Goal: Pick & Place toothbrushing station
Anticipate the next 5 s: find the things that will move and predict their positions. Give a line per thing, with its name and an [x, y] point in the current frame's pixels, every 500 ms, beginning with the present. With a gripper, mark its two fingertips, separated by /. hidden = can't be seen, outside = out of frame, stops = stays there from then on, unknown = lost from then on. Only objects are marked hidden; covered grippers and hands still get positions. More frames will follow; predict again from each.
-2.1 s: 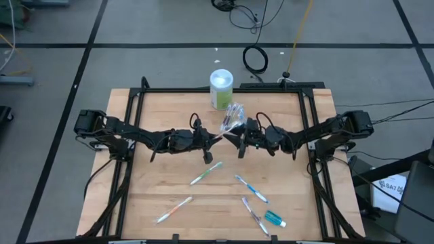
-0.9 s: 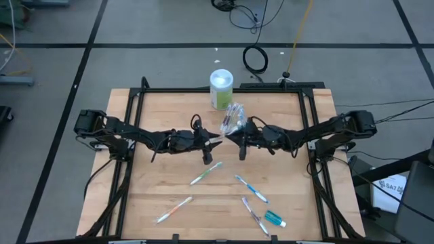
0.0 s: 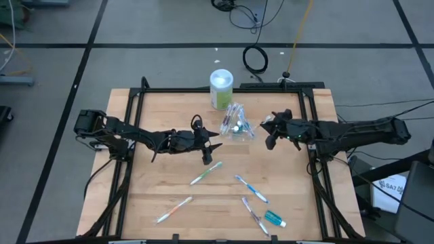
green and white toothbrush: [206, 174] [206, 174] [206, 174] [206, 174] [206, 174] [206, 174] [205, 169] [209, 153] [217, 130] [224, 116] [230, 116]
robot's left gripper: [219, 134]/[222, 144] [219, 134]/[222, 143] [219, 134]/[222, 143] [217, 146]/[218, 155] [211, 157]/[213, 165] [210, 164]/[212, 172] [210, 163]/[211, 166] [218, 152]/[218, 152] [223, 121]/[223, 121] [228, 112]/[228, 112] [233, 112]/[233, 112]
robot's right gripper: [261, 123]/[262, 123] [258, 129]/[258, 129] [257, 130]/[259, 127] [257, 124]/[262, 118] [258, 133]/[262, 127] [257, 136]/[261, 131] [258, 137]/[262, 132] [258, 137]/[262, 132] stops

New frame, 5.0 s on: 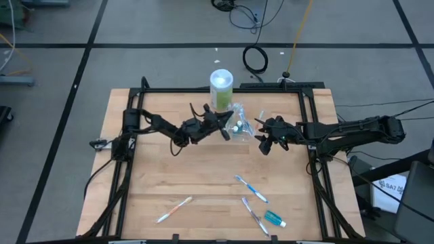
robot's left gripper: [233, 112]/[233, 112] [232, 121]/[232, 121] [227, 118]/[229, 120] [223, 117]/[228, 122] [214, 114]/[218, 121] [212, 117]/[216, 123] [214, 119]/[217, 125] [217, 112]/[221, 119] stops
robot's right gripper: [255, 136]/[259, 130] [255, 136]/[259, 130] [255, 136]/[259, 130] [252, 137]/[254, 131] [247, 155]/[247, 148] [249, 195]/[247, 186] [276, 220]/[279, 213] [283, 227]/[289, 220] [280, 231]/[284, 222] [280, 229]/[284, 220] [282, 227]/[283, 222]

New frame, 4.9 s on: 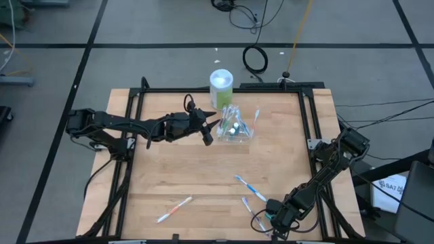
small teal mouthwash bottle: [275, 219] [274, 217] [256, 190] [246, 173] [236, 156] [229, 142] [229, 142] [227, 139] stops
robot's left gripper: [217, 113]/[220, 120] [217, 112]/[220, 119] [224, 131]/[224, 139] [218, 139]/[219, 145] [218, 142]/[219, 147] [217, 139]/[221, 148] [221, 139]/[226, 148] [222, 140]/[225, 146] stops
robot's right gripper: [281, 227]/[284, 222] [282, 225]/[283, 221] [264, 195]/[264, 190] [242, 159]/[241, 156] [231, 144]/[229, 143] [232, 137]/[230, 135] [232, 136]/[230, 135] [230, 134]/[228, 132] [230, 134]/[228, 132] [231, 136]/[229, 132] [241, 140]/[243, 133]

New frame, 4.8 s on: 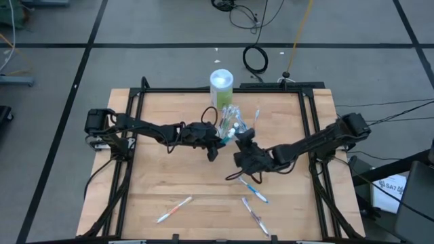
robot's left gripper: [223, 141]/[225, 145] [228, 142]/[228, 146] [231, 145]/[231, 150] stops
robot's right gripper: [236, 140]/[236, 133] [244, 149]/[247, 140] [241, 151]/[241, 141] [237, 151]/[236, 139] [233, 150]/[232, 138] [231, 149]/[231, 138] [231, 146]/[231, 140] stops

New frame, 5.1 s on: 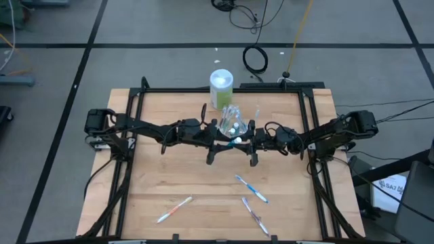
small teal mouthwash bottle: [235, 142] [234, 140] [236, 136] [238, 131] stops
blue and white toothbrush: [252, 189] [252, 189] [252, 189] [252, 189] [252, 189] [252, 189] [252, 189] [252, 189] [252, 189] [251, 187] [250, 179]
robot's left gripper: [233, 141]/[233, 147] [230, 137]/[230, 147] [217, 130]/[219, 139] [217, 129]/[219, 138] [217, 129]/[219, 138] [217, 129]/[219, 138] [216, 130]/[218, 139] [215, 130]/[217, 139] [215, 130]/[217, 139] [216, 132]/[217, 141] [206, 141]/[207, 150]
robot's right gripper: [231, 143]/[231, 139] [231, 141]/[231, 137] [238, 130]/[240, 126] [236, 128]/[238, 125] [235, 130]/[237, 127] [235, 131]/[237, 125] [232, 147]/[233, 139] [239, 174]/[240, 167] [242, 185]/[244, 178] [243, 181]/[244, 177] [245, 176]/[245, 175]

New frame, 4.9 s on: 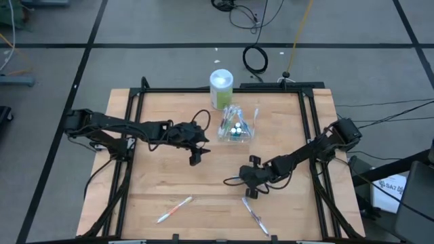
blue and white toothbrush: [250, 183] [250, 161] [251, 127] [250, 125] stops
robot's left gripper: [209, 141]/[210, 150] [193, 130]/[195, 141] [186, 127]/[189, 137] [187, 125]/[189, 135] [189, 126]/[192, 136] [189, 125]/[192, 135] [188, 126]/[192, 135] [190, 138]/[193, 147] [195, 166]/[196, 175] [188, 193]/[191, 202] [180, 199]/[182, 207]
robot's right gripper: [244, 177]/[244, 176] [242, 158]/[242, 158] [245, 123]/[245, 123] [251, 115]/[251, 115] [246, 114]/[246, 114] [246, 120]/[247, 120] [246, 122]/[248, 120] [249, 120]/[254, 113] [251, 116]/[256, 109] [256, 108]/[260, 101] [255, 109]/[259, 102]

